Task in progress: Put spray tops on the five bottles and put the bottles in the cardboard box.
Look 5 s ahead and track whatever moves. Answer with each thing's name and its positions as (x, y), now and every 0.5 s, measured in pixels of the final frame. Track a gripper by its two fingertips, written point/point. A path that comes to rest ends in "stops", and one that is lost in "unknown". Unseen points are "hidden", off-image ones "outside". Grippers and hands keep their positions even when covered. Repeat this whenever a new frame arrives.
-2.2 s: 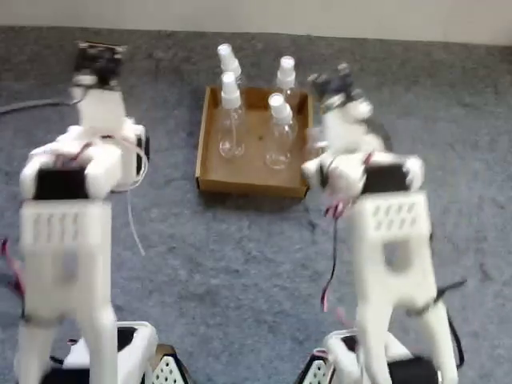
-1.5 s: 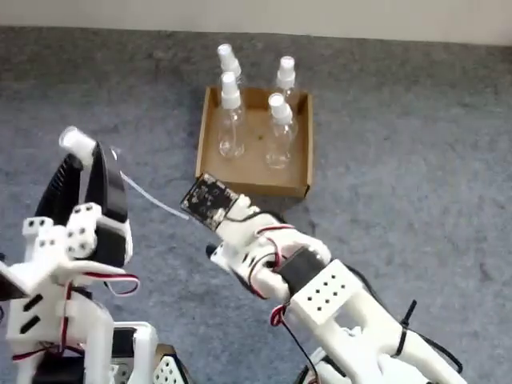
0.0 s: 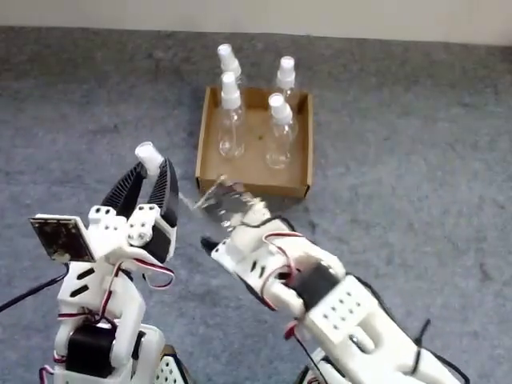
white spray top with dip tube: (158, 168) (186, 175) (204, 178) (207, 176) (211, 174) (209, 177) (201, 185) (207, 183) (222, 161) (228, 140) (228, 124)
clear plastic bottle: (226, 226) (232, 224) (236, 222) (239, 218) (241, 215) (235, 215) (224, 220) (224, 220) (236, 202) (241, 184) (239, 170)
left gripper: (144, 162)/(167, 158) (171, 169)/(195, 170) (187, 174)/(213, 178) (185, 175)/(216, 181) (183, 176)/(219, 184) (162, 164)/(201, 170) (133, 143)/(162, 142) (166, 153)/(187, 156) (159, 159)/(179, 162) (173, 173)/(197, 186) (206, 193)/(237, 224)
right gripper: (201, 240)/(230, 210) (205, 240)/(239, 206) (208, 238)/(244, 202) (210, 233)/(244, 196) (212, 228)/(243, 191) (208, 224)/(240, 191) (199, 223)/(234, 198) (199, 223)/(234, 198) (213, 204)/(249, 181) (218, 186)/(256, 165) (216, 173)/(255, 155)

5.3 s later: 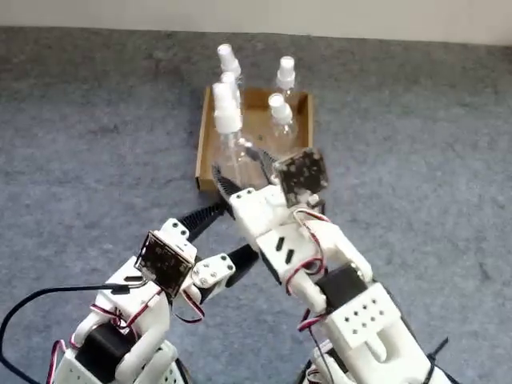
white spray top with dip tube: (227, 114) (231, 130) (250, 138) (251, 143) (233, 183) (224, 203) (228, 200) (232, 196) (256, 147) (256, 108) (265, 121)
clear plastic bottle: (238, 162) (238, 172) (242, 175) (248, 176) (240, 205) (234, 221) (236, 215) (239, 209) (255, 167) (250, 137) (255, 150)
left gripper: (226, 205)/(261, 246) (215, 188)/(246, 226) (220, 187)/(242, 218) (221, 194)/(240, 212) (170, 175)/(190, 181) (147, 162)/(167, 165) (164, 166)/(183, 171) (182, 170)/(199, 176) (186, 171)/(202, 177) stops
right gripper: (214, 165)/(254, 148) (213, 175)/(255, 158) (218, 169)/(262, 156) (223, 170)/(264, 155) (217, 206)/(250, 184) (211, 224)/(242, 198) (213, 217)/(244, 191) (214, 209)/(247, 185) (233, 165)/(272, 145) (230, 127)/(268, 119) (238, 138)/(275, 132)

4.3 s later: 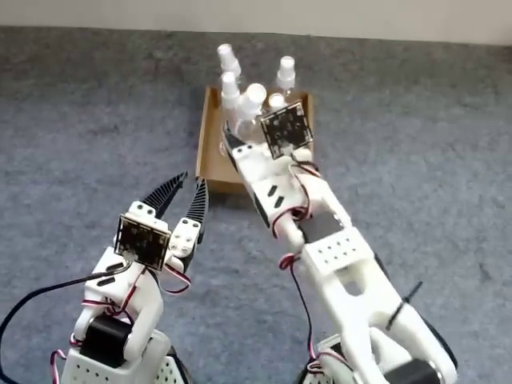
white spray top with dip tube: (251, 103) (264, 116) (266, 129) (263, 133) (260, 133) (262, 134) (263, 138) stops
clear plastic bottle: (246, 131) (254, 146) (257, 156) (256, 158) (254, 159) (256, 161) (257, 164) (258, 166) (258, 166) (258, 166) hidden
clear bottle with white spray top: (279, 134) (279, 134) (283, 132) (284, 132) (286, 134) (290, 131) (293, 131) (300, 125) (302, 114) (287, 134) (286, 145)
right gripper: (226, 122)/(264, 113) (238, 133)/(274, 128) (240, 145)/(276, 139) (238, 150)/(274, 143) (236, 153)/(272, 145) (237, 154)/(275, 144) (237, 154)/(279, 144) (234, 156)/(286, 139) (236, 149)/(288, 132) (238, 134)/(288, 118) (267, 111)/(309, 104)

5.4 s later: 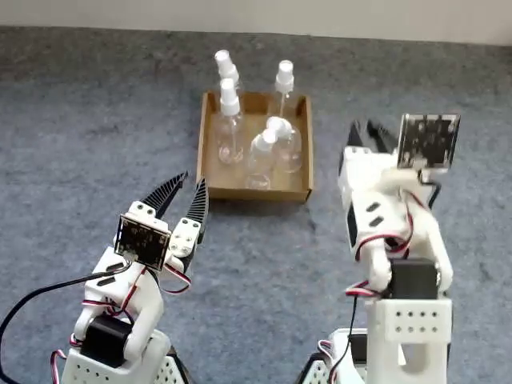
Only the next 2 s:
left gripper: (187, 172)/(203, 178) (158, 166)/(177, 171) (102, 200)/(116, 194) (122, 228)/(133, 226) (134, 270)/(146, 268)
right gripper: (355, 121)/(370, 121) (338, 201)/(345, 202) (334, 212)/(342, 213) (326, 259)/(336, 259) (326, 270)/(336, 270)

